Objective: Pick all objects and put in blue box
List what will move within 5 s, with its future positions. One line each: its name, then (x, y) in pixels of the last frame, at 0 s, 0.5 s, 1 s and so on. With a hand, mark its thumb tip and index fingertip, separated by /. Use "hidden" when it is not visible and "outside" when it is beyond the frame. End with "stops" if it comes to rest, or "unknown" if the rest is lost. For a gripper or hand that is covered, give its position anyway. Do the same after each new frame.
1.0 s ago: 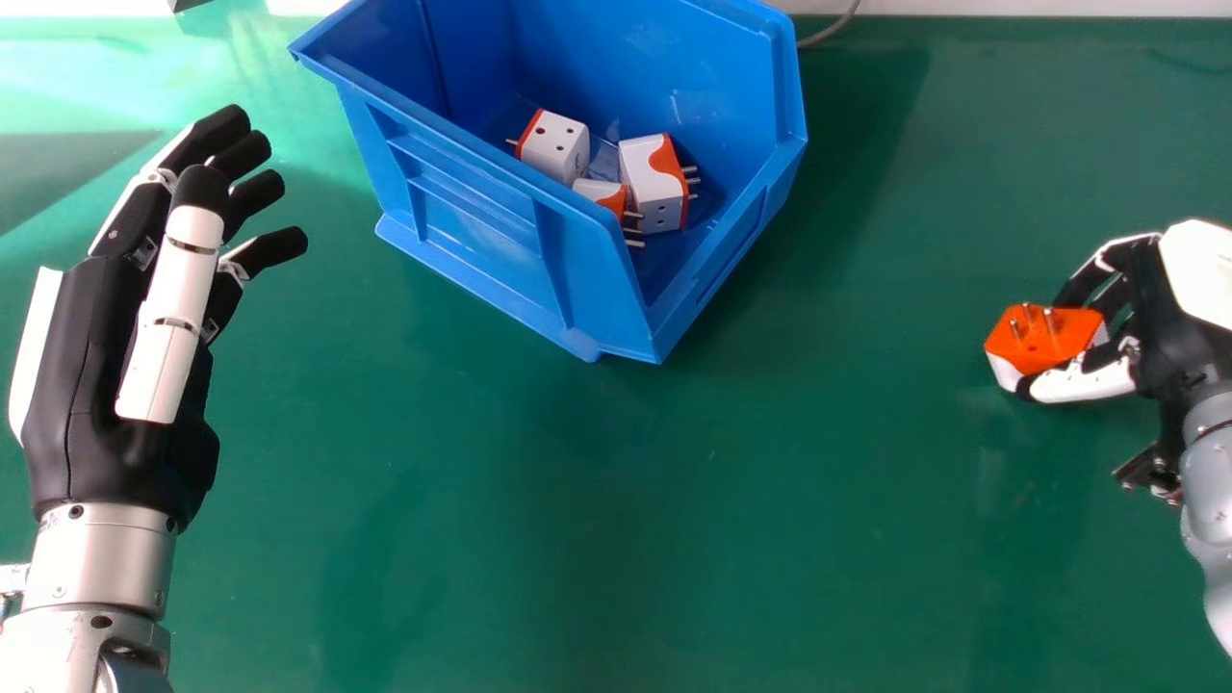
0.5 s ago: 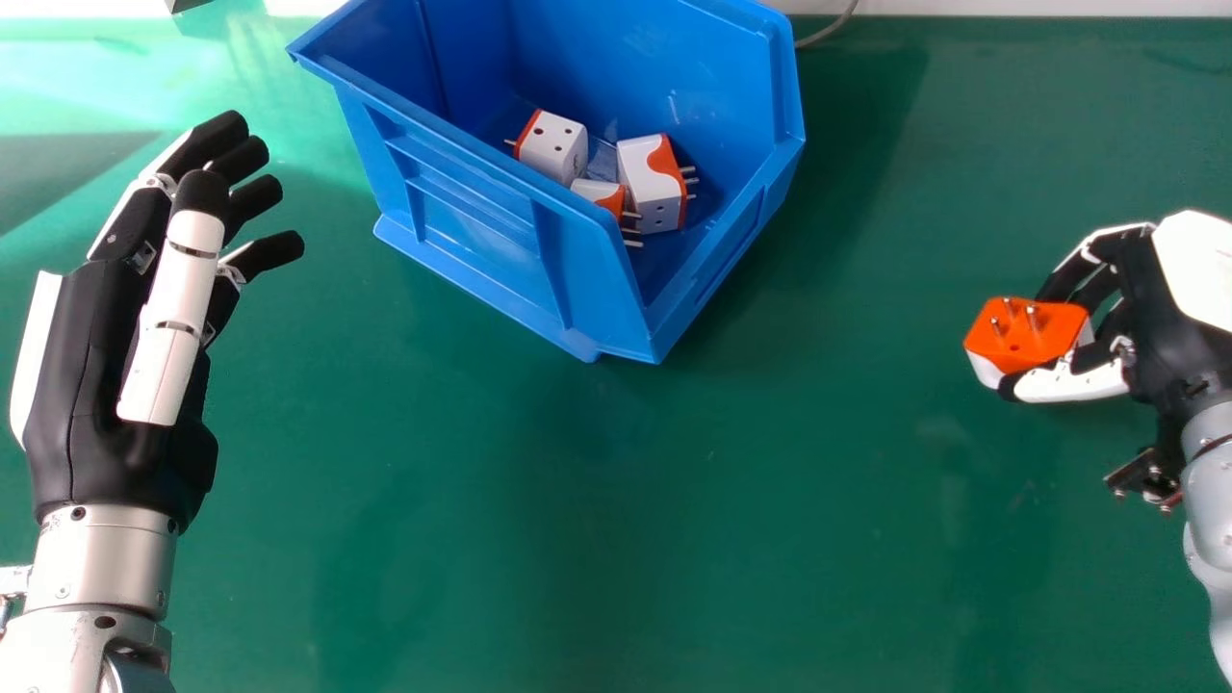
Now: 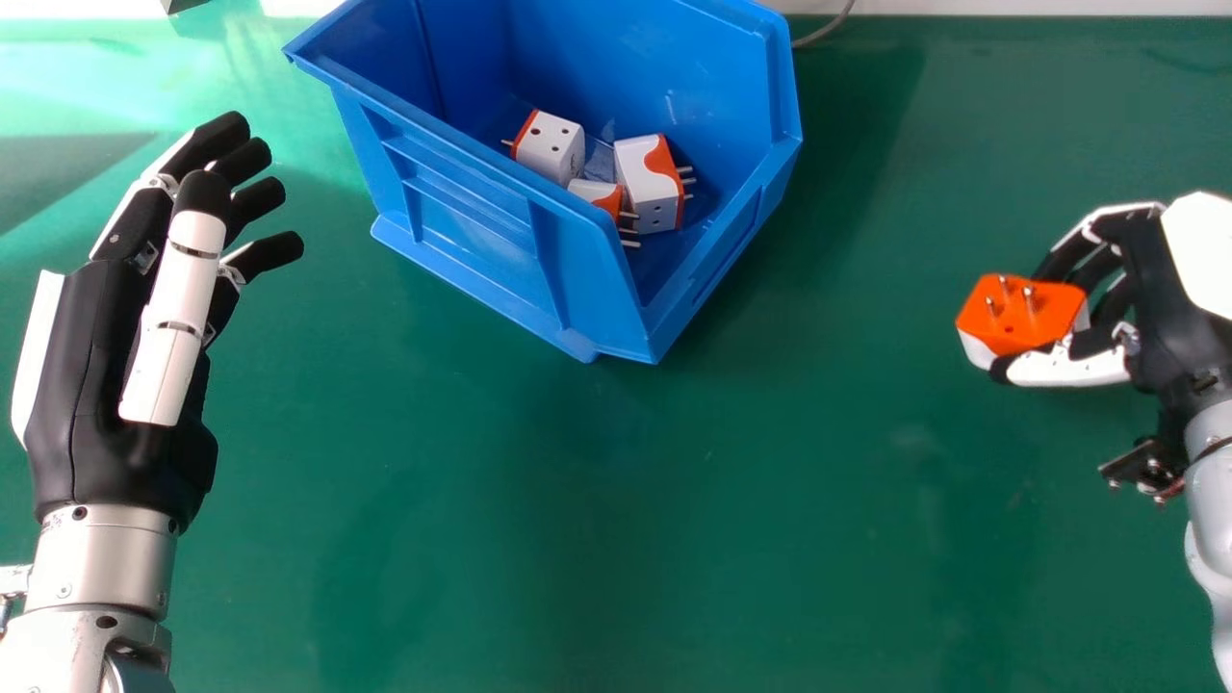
orange and white plug adapter: (1018, 321) (988, 296) (949, 246) (884, 194) (816, 160) (751, 130) (693, 107) (666, 113) (661, 131) (666, 158) (667, 174)
right robot hand: (997, 370)/(1032, 287) (962, 350)/(999, 258) (924, 304)/(961, 202) (862, 250)/(897, 148) (795, 216)/(834, 104) (732, 186)/(768, 67) (676, 162)/(709, 38) (647, 162)/(676, 47) (631, 176)/(656, 71) (630, 199)/(653, 104) (631, 214)/(653, 123)

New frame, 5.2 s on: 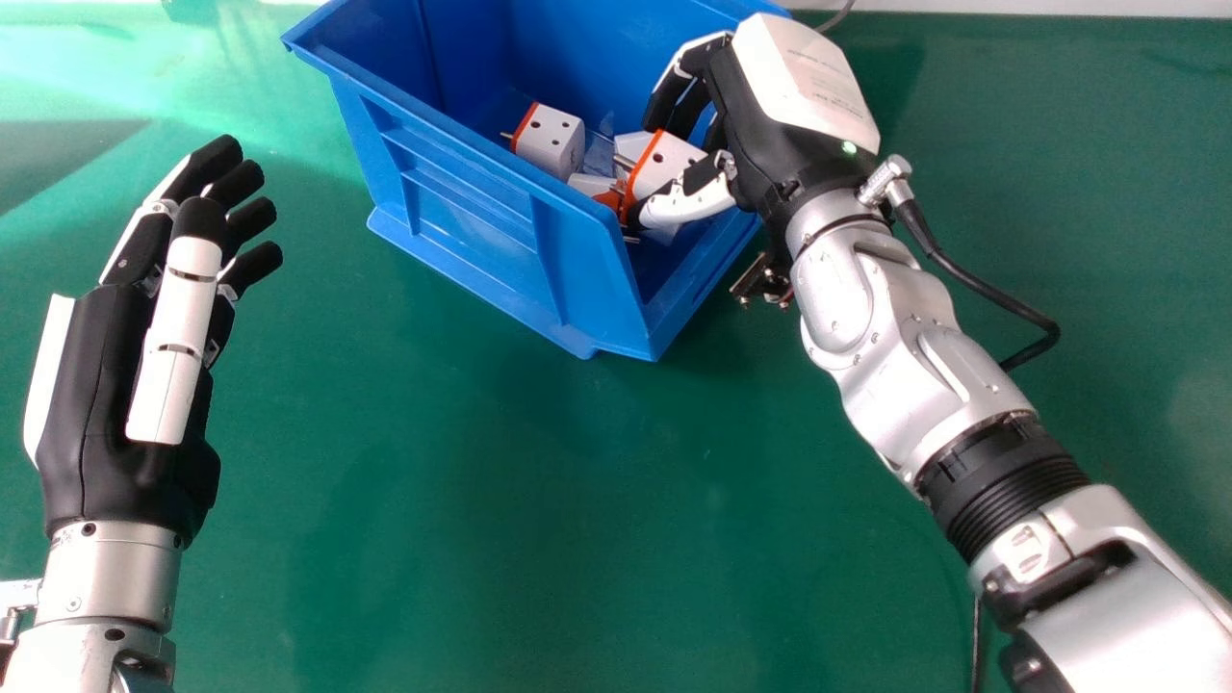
orange and white plug adapter: (668, 177) (655, 201) (637, 270) (640, 266) (643, 267) (643, 269) stops
left robot hand: (202, 204)/(229, 144) (199, 212)/(226, 150) (194, 218)/(218, 154) (193, 224)/(217, 160) (193, 225)/(213, 159) (210, 231)/(219, 160) (244, 245)/(237, 171) (261, 258)/(245, 183) (257, 275)/(241, 205) (261, 286)/(247, 219) (274, 276)/(259, 208)
right robot hand: (631, 218)/(653, 127) (625, 216)/(646, 93) (622, 225)/(649, 21) (626, 218)/(647, 8) (662, 189)/(702, 0) (720, 198)/(787, 40) (783, 285)/(864, 140) (872, 323)/(921, 208) (981, 300)/(962, 217) (1033, 291)/(1008, 209) (1050, 277)/(1026, 196)

